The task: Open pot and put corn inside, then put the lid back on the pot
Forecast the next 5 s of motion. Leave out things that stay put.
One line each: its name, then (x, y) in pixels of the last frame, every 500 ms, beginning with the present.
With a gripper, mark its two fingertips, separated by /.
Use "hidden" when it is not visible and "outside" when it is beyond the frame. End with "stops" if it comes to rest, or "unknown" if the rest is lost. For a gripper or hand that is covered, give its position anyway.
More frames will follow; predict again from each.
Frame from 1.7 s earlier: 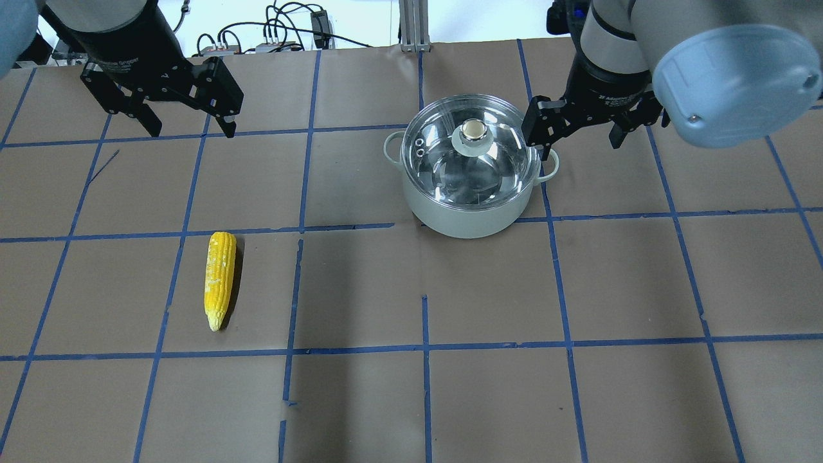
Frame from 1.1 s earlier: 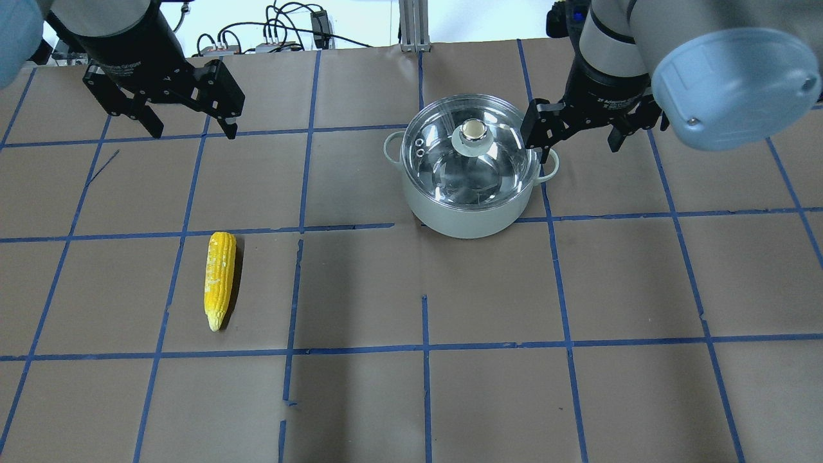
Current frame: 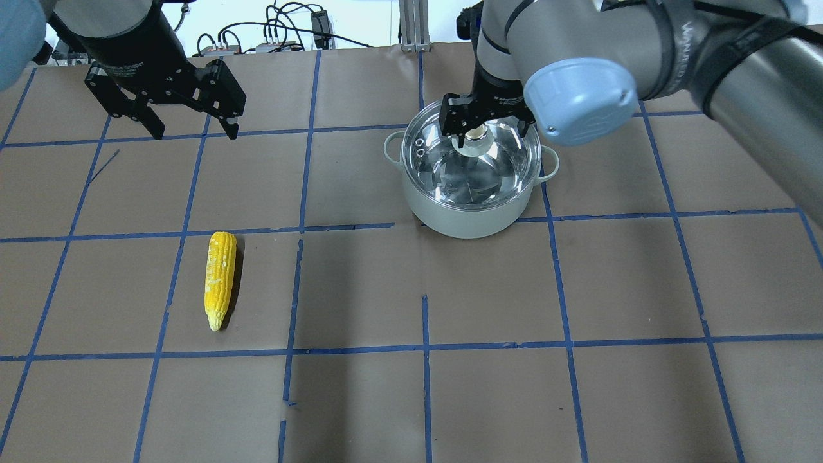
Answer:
glass pot lid: (471, 150) (471, 150) (471, 150) (471, 150) (471, 150) (471, 150) (473, 148) (482, 143) (557, 130) (582, 180) (590, 202)
robot's left gripper: (164, 134)/(232, 133) (164, 134)/(232, 134) (163, 134)/(232, 134) (163, 134)/(231, 134) (163, 134)/(231, 134) (162, 133)/(231, 134) (162, 134)/(231, 134) (163, 135)/(231, 135) (166, 152)/(231, 154) (151, 196)/(207, 195) (179, 234)/(227, 234)
robot's right gripper: (463, 143)/(519, 133) (445, 150)/(497, 141) (443, 149)/(493, 139) (445, 143)/(494, 134) (446, 136)/(488, 128) (450, 139)/(490, 132) (459, 144)/(487, 138) (470, 130)/(499, 124) (547, 113)/(580, 107) (576, 170)/(610, 163) (579, 190)/(613, 183)

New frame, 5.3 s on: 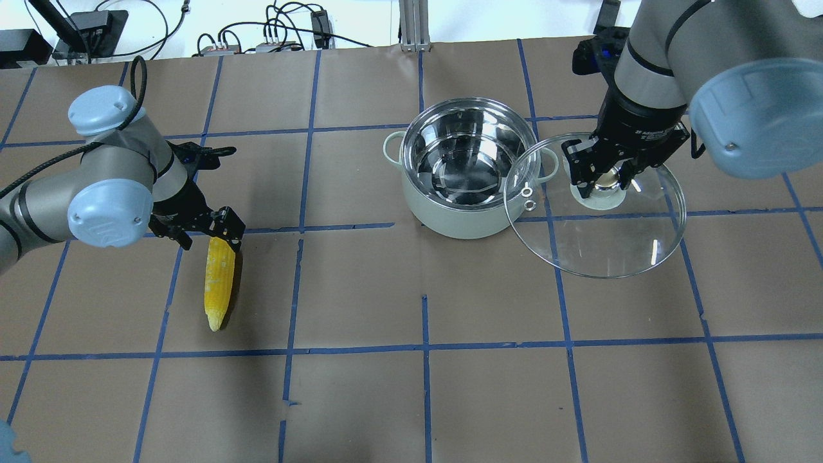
glass pot lid: (595, 206) (600, 205) (601, 205) (601, 205) (608, 207) (614, 210) (617, 212) (617, 212) (617, 212) (597, 196) (527, 164)
yellow corn cob: (220, 279) (220, 279) (220, 274) (221, 268) (283, 214) (369, 171) (432, 155) (447, 160) (462, 164) stops
robot's left gripper: (190, 245)/(235, 246) (200, 256)/(242, 257) (208, 260)/(234, 260) (218, 247)/(231, 247) (267, 187)/(281, 186) (362, 142)/(376, 140) (431, 123)/(445, 121) (442, 129)/(459, 128) (424, 125)/(473, 121) (372, 107)/(423, 109) (279, 112)/(334, 116)
robot's right gripper: (584, 192)/(618, 185) (589, 191)/(623, 184) (590, 191)/(624, 184) (590, 191)/(624, 184) (593, 191)/(626, 185) (606, 198)/(640, 191) (607, 199)/(640, 192) (607, 199)/(640, 193) (607, 199)/(640, 192) (590, 183)/(624, 176) (516, 153)/(548, 146)

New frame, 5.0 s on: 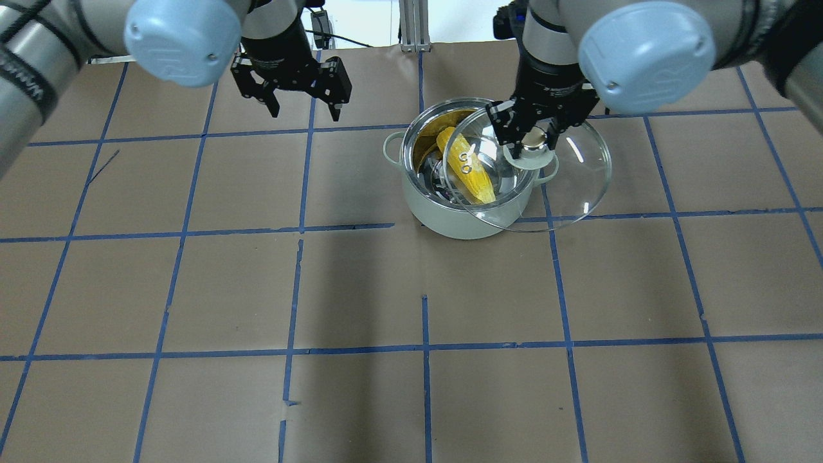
glass pot lid: (527, 165) (480, 151) (471, 150) stops
robot's left gripper: (280, 112)/(336, 115) (212, 143)/(272, 145) (186, 137)/(250, 140) (170, 138)/(236, 140) (167, 143)/(234, 141) (161, 152)/(228, 148) (163, 154)/(229, 151) stops
robot's right gripper: (518, 154)/(549, 146) (466, 136)/(494, 128) (459, 136)/(486, 129) (458, 138)/(485, 130) (456, 132)/(483, 125) (449, 127)/(498, 113) (512, 148)/(569, 134) (565, 169)/(627, 157) (575, 162)/(640, 150) stops

